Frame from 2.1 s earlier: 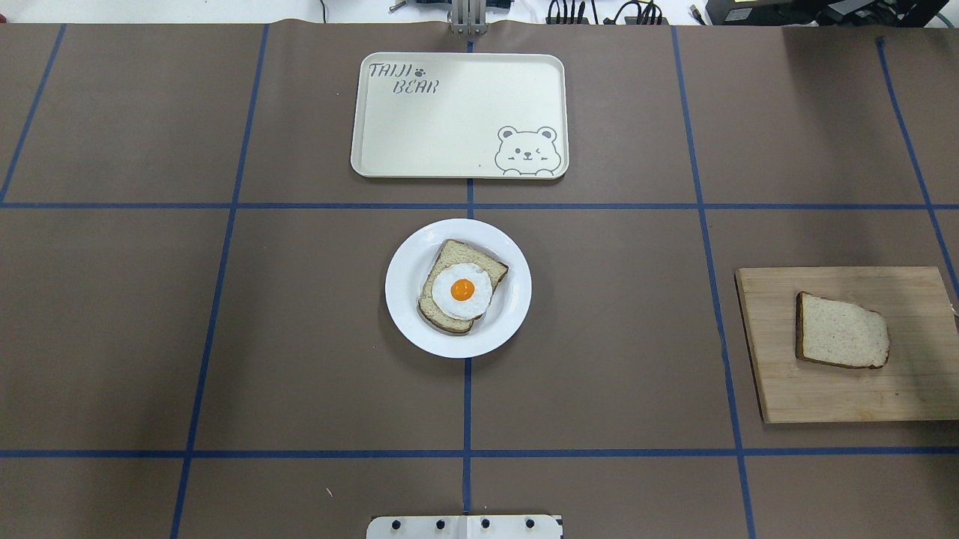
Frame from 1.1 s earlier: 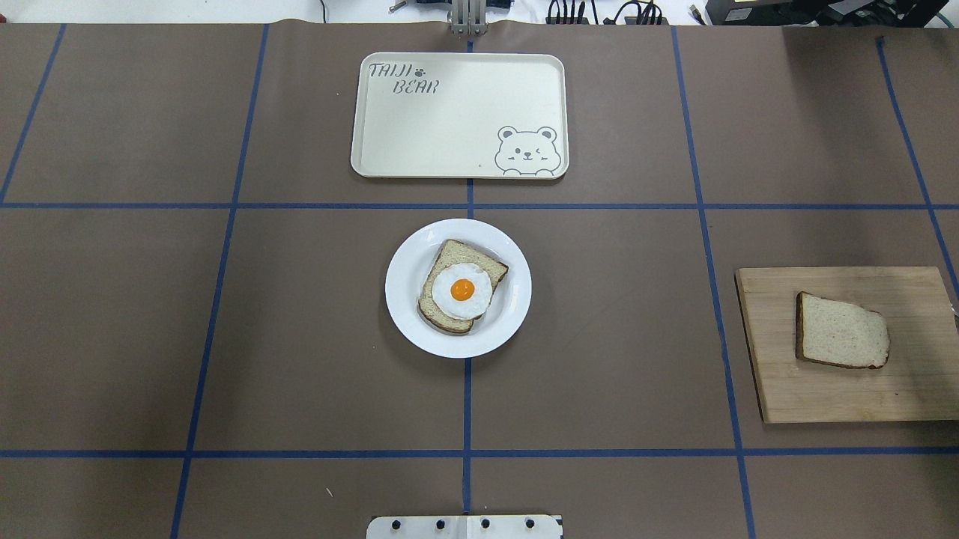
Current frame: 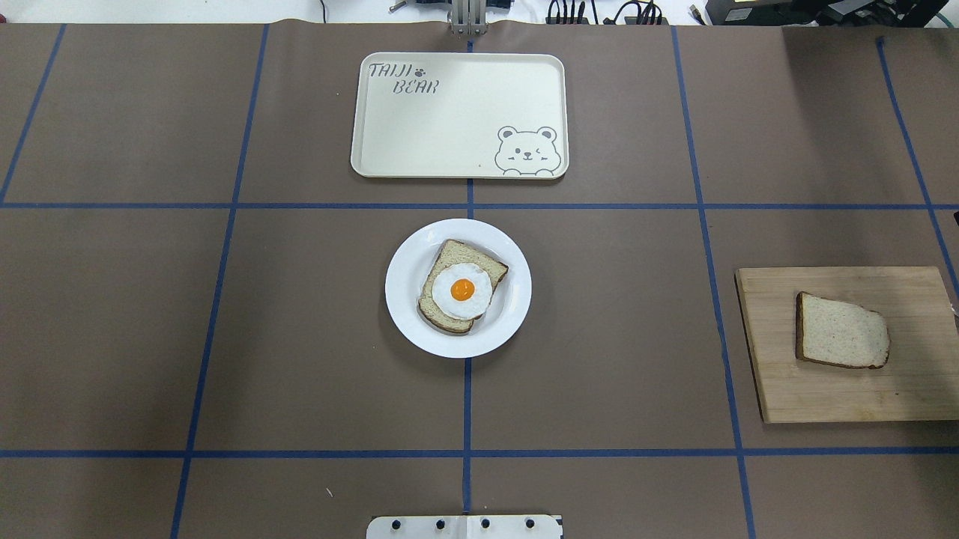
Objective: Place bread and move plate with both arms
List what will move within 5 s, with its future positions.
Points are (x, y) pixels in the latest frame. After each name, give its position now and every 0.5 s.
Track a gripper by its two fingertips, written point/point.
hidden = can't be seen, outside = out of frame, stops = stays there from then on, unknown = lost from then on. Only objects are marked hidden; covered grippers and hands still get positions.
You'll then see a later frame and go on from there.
robot's right gripper: outside (951, 235)/outside (917, 262)/outside (898, 288)/(949, 295) (880, 307)/(931, 312) (880, 313)/(933, 320) (873, 327)/(923, 333) (864, 337)/(907, 340) (866, 341)/(892, 343) (872, 341)/(878, 341) (867, 336)/(872, 336)

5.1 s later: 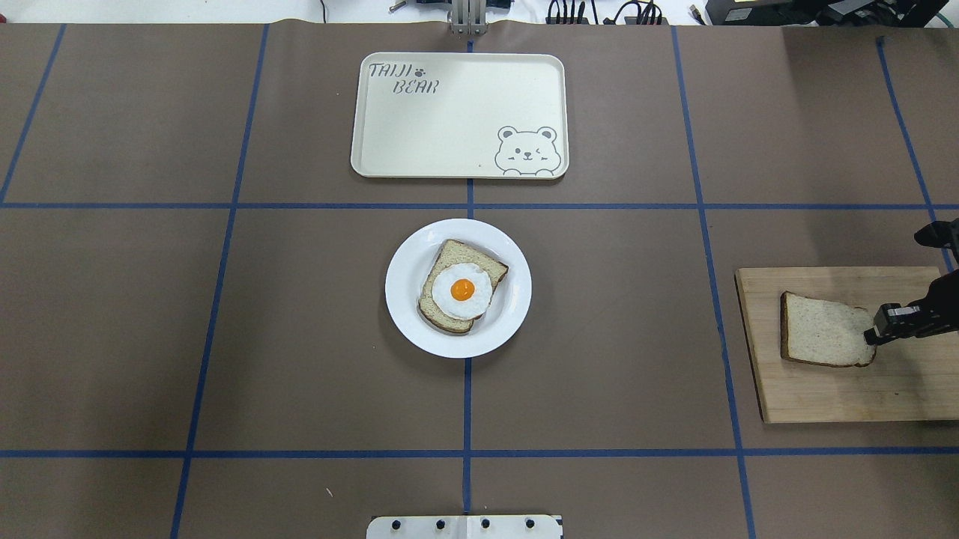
plain bread slice: (827, 329) (802, 308) (758, 264) (677, 225) (570, 224) (493, 241) (486, 264) (486, 279) (479, 273) (474, 273) (469, 273)
robot's right gripper: (868, 334)/(872, 335) (860, 316)/(862, 317) (804, 264)/(806, 265) (723, 219)/(725, 220) (606, 226)/(608, 227) (522, 252)/(524, 254) (500, 287)/(501, 290) (488, 312)/(488, 315) (481, 301)/(481, 304) (469, 296)/(469, 298) (465, 298)/(466, 300)

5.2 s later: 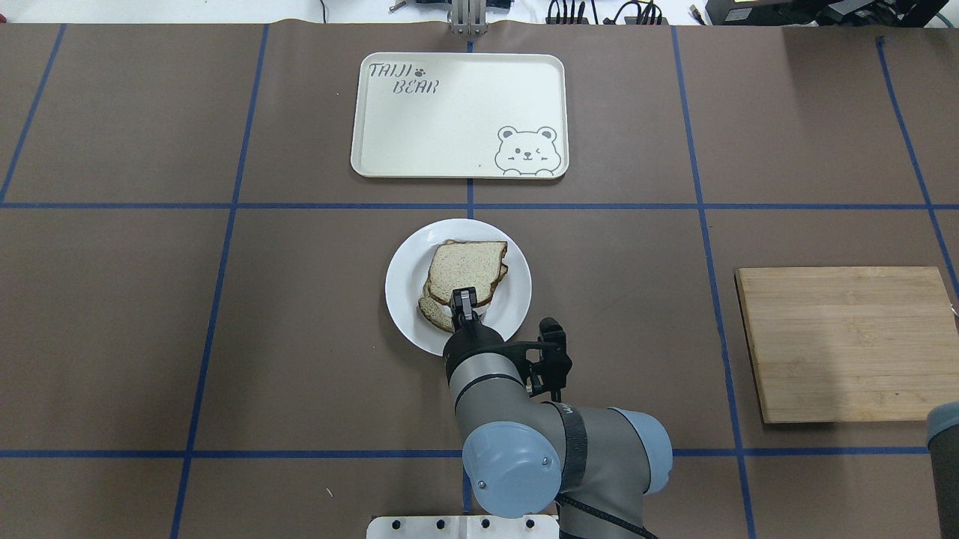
robot's left gripper: outside outside outside outside outside/(31, 158) (170, 203)/(220, 183) (304, 241)/(344, 215) (359, 273)/(393, 249) (375, 284)/(403, 264) (387, 289)/(413, 271) (396, 296)/(418, 281)
robot's right gripper: (459, 301)/(460, 303) (457, 303)/(459, 316) (455, 290)/(460, 327) (464, 261)/(480, 314) (520, 228)/(556, 273) (621, 201)/(673, 226) (734, 191)/(792, 201) (784, 196)/(842, 199) stops

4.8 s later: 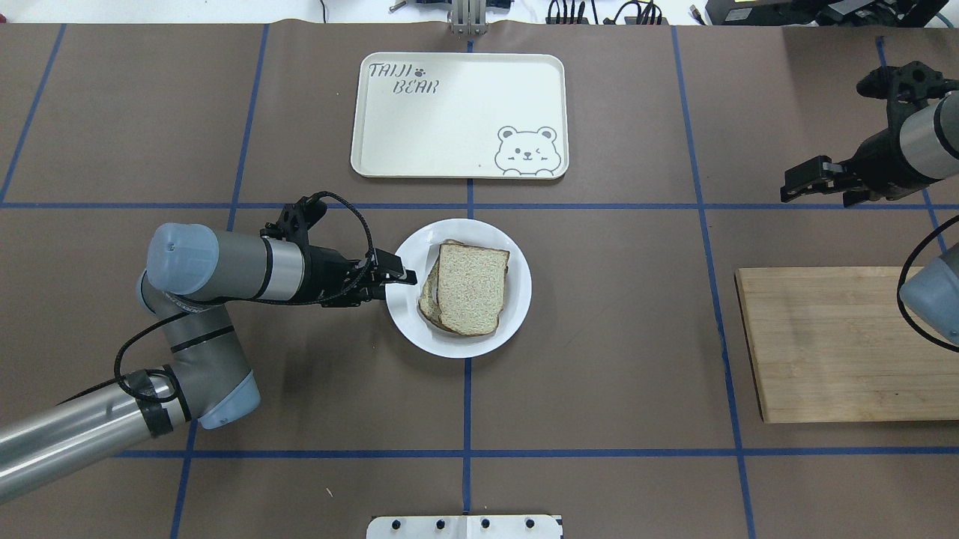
plain bread slice: (472, 290) (472, 290) (475, 289) (480, 285) (485, 274) (480, 221) (468, 156) (468, 113) (466, 106) stops
white round plate: (458, 287) (459, 287) (460, 287) (464, 285) (468, 275) (466, 225) (454, 164) (455, 122) (452, 116) stops
bread slice with fried egg: (462, 286) (462, 286) (465, 286) (468, 284) (472, 275) (469, 225) (458, 165) (458, 122) (455, 116) stops
robot's left gripper: (393, 293)/(417, 277) (400, 302)/(420, 289) (409, 308)/(424, 299) (417, 305)/(420, 303) (421, 293)/(423, 292) (421, 252)/(422, 251) (417, 198)/(418, 196) (429, 158)/(429, 156) (430, 152)/(431, 150) (436, 150)/(437, 147) (437, 152)/(439, 146)

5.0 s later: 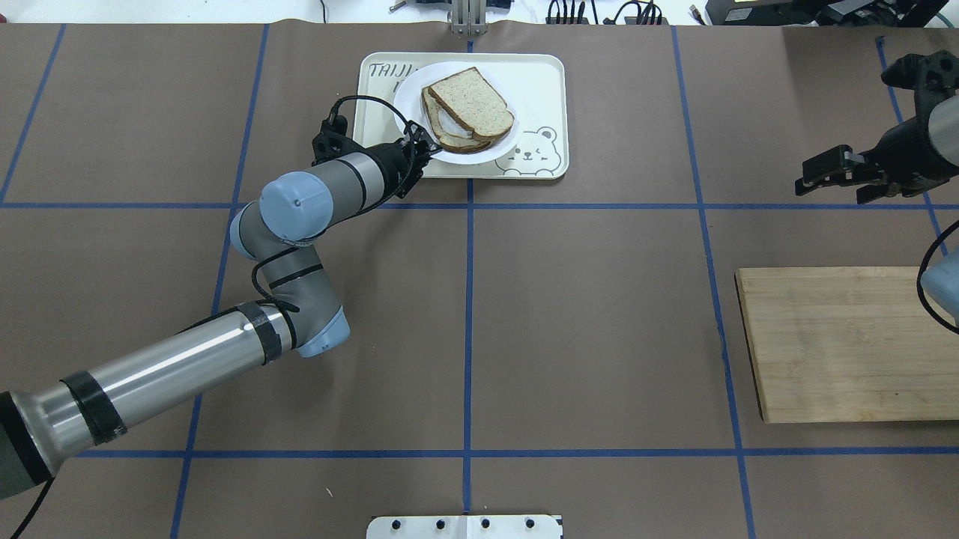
robot's left gripper: (437, 152)/(439, 146) (432, 159)/(441, 133) (387, 173)/(395, 145) (270, 177)/(283, 147) (101, 154)/(137, 134) outside/(27, 120) outside outside outside stops
robot's right gripper: (799, 189)/(857, 196) (800, 189)/(857, 197) (802, 186)/(859, 194) (806, 181)/(863, 189) (835, 166)/(893, 165) (886, 169)/(943, 158) (904, 184)/outside (911, 191)/outside (912, 195)/outside (914, 199)/outside (918, 203)/outside

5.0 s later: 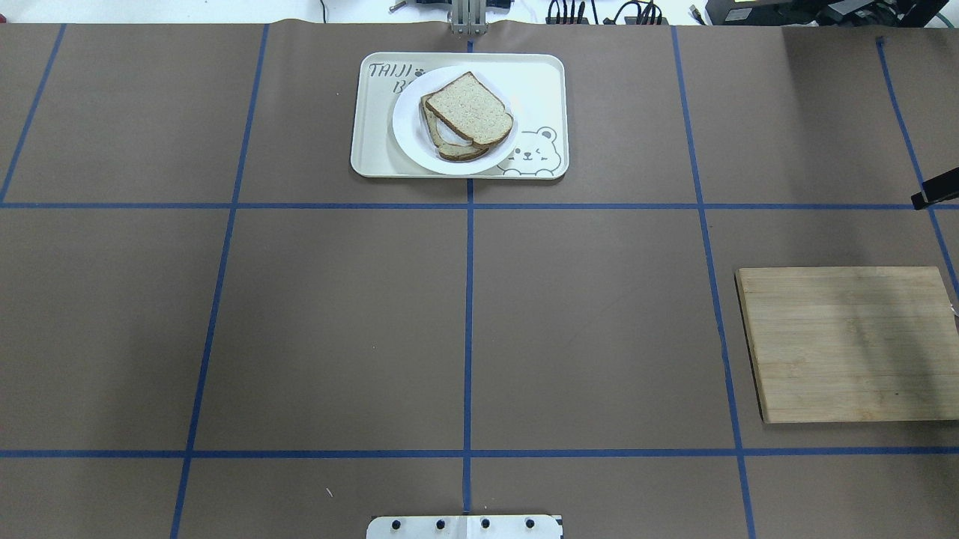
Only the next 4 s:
robot's right gripper: (918, 202)/outside (919, 206)/outside (923, 210)/outside (957, 227)/outside (957, 224)/outside stops

